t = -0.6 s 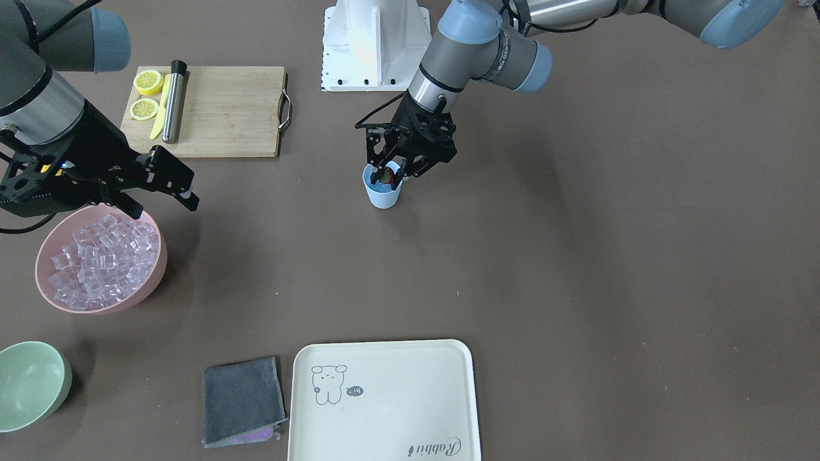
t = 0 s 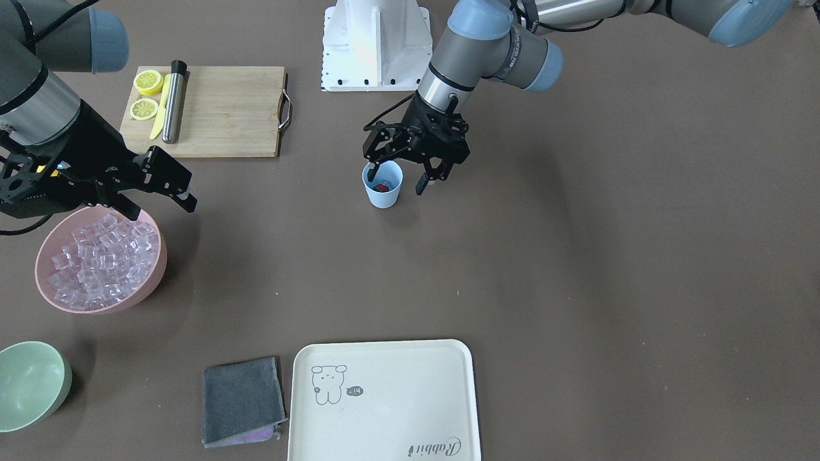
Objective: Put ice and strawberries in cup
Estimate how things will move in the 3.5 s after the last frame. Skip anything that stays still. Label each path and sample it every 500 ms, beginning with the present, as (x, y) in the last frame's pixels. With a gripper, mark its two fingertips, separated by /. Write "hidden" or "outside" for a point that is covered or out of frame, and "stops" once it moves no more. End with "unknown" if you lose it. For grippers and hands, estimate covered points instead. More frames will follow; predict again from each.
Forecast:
robot's left gripper: (415, 194)/(370, 181) (519, 281)/(465, 270) (678, 325)/(615, 316) outside outside outside outside outside
robot's right gripper: (193, 209)/(141, 216) (167, 220)/(114, 229) (12, 255)/outside outside outside outside outside outside

